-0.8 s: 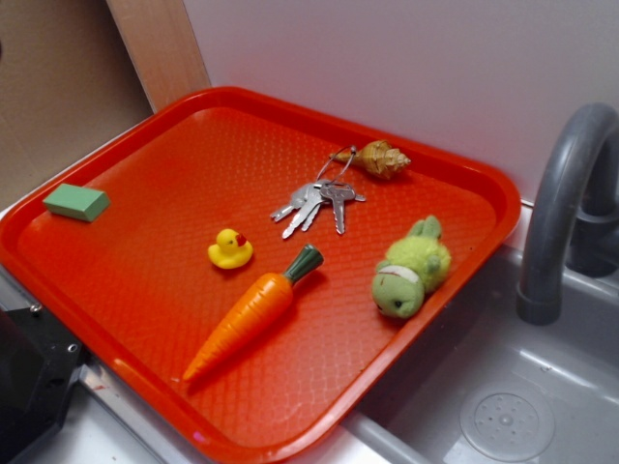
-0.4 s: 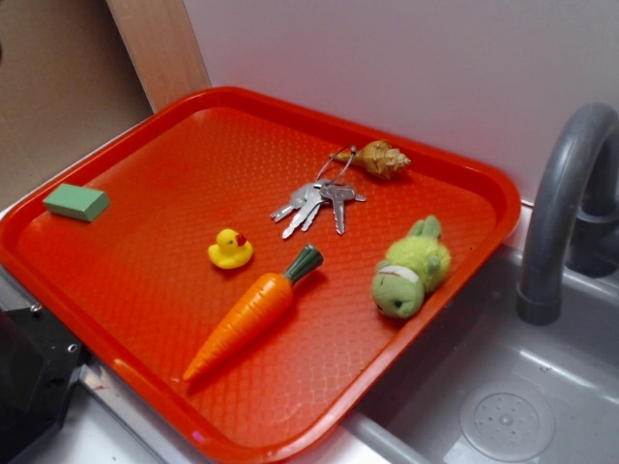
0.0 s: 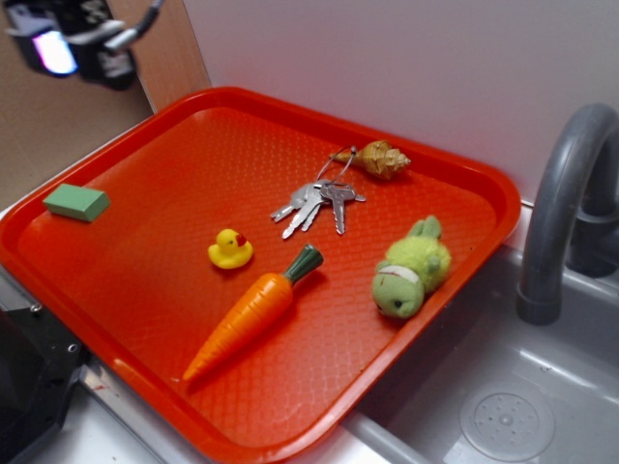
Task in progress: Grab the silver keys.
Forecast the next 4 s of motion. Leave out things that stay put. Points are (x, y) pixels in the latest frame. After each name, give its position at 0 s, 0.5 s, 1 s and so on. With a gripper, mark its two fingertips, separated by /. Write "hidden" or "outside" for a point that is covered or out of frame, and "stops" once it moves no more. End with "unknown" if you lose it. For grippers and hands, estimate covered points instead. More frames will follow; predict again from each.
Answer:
silver keys on wire ring: (318, 198) (318, 198) (318, 198) (318, 198) (314, 199) (311, 200) (311, 197) (272, 134) (188, 111)
robot's right gripper: (62, 73)/(107, 84) (244, 108)/(291, 116) (300, 127)/(344, 140) (341, 132)/(392, 159) (333, 145)/(382, 172) (343, 168)/(370, 185) (330, 155)/(343, 164) (259, 89)/(269, 94) (145, 53)/(157, 55)

